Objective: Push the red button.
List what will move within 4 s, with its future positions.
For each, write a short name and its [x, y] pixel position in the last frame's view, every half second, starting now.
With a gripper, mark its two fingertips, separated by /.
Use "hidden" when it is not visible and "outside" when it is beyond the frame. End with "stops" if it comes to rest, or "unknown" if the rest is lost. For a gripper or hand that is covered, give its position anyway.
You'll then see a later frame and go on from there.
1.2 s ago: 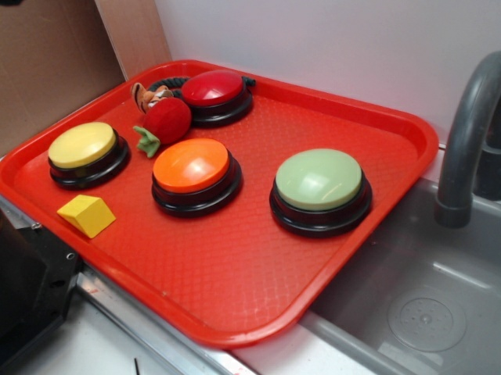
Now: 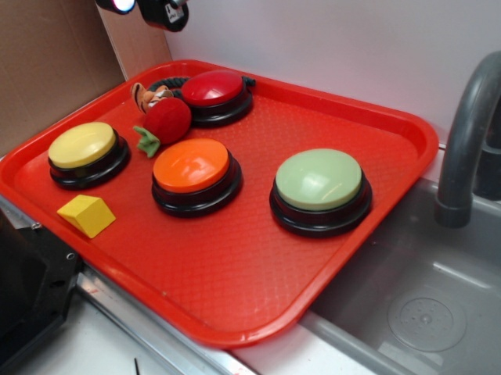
robot's right gripper: [133, 10]/[175, 21] [134, 11]/[175, 21] [149, 26]/[196, 33] [178, 67]/[221, 78] [192, 87]/[233, 104] [179, 49]/[222, 60] outside/[171, 0] outside [109, 0]/[162, 3]

